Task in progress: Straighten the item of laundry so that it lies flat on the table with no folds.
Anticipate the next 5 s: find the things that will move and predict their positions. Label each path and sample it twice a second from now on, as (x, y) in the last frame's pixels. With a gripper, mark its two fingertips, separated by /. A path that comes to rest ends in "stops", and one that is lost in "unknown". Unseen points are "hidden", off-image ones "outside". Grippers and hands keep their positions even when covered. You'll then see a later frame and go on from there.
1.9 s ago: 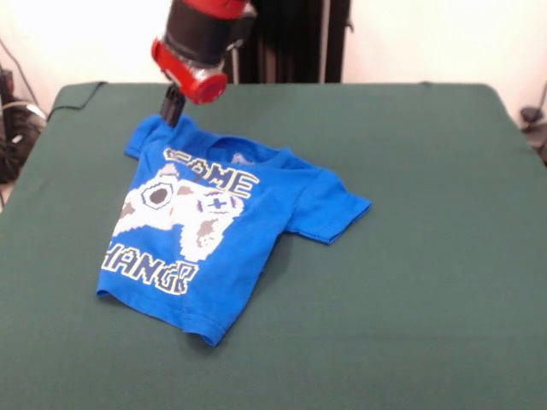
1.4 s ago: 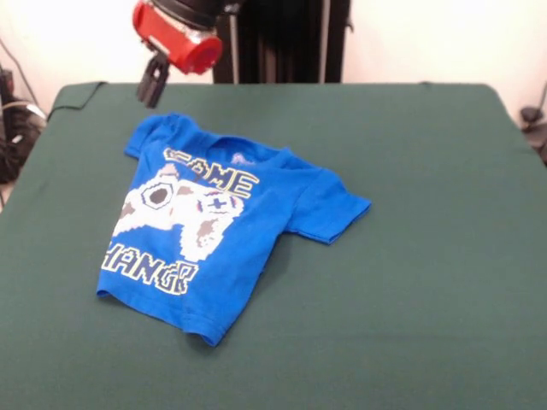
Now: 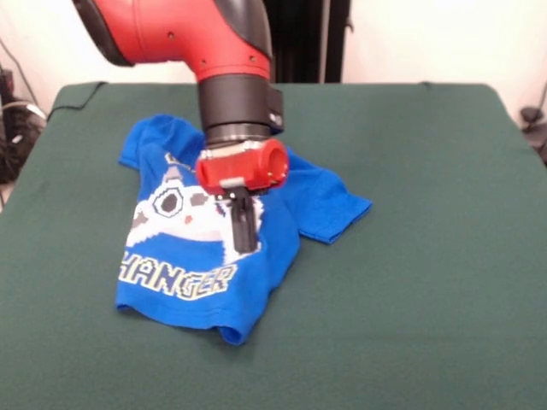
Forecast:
blue printed T-shirt: (223, 221) (226, 228) (219, 256) (217, 265) (216, 265) (218, 257) (220, 250) stops
gripper: (240, 246)/(240, 246) (262, 263)/(262, 263) (253, 303)/(253, 303) (249, 319)/(249, 319) (242, 313)/(242, 313) (221, 240)/(221, 240) (214, 203)/(214, 203) (230, 192)/(230, 192) (255, 170)/(255, 170) (264, 166)/(264, 166) (263, 167)/(263, 167)

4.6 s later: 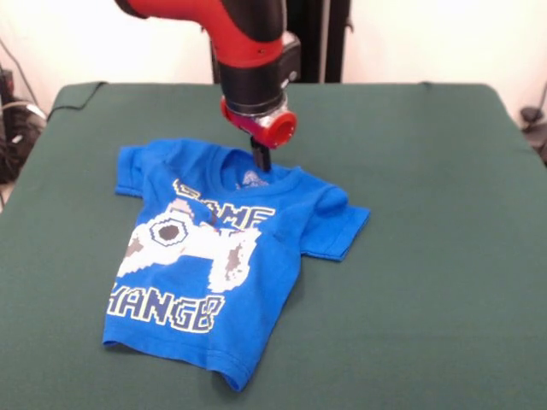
gripper: (263, 167)/(263, 167) (263, 167)/(263, 167) (268, 123)/(268, 123) (273, 32)/(273, 32) (239, 91)/(239, 91) (222, 134)/(222, 134) (232, 151)/(232, 151) (261, 177)/(261, 177) (267, 183)/(267, 183) (266, 183)/(266, 183) (253, 175)/(253, 175)

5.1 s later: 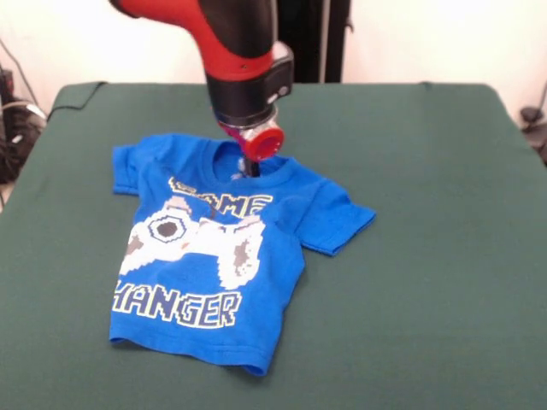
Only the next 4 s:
gripper: (253, 175)/(253, 175) (252, 174)/(252, 174) (259, 166)/(259, 166) (280, 127)/(280, 127) (285, 87)/(285, 87) (255, 83)/(255, 83) (204, 108)/(204, 108) (183, 127)/(183, 127) (136, 150)/(136, 150)

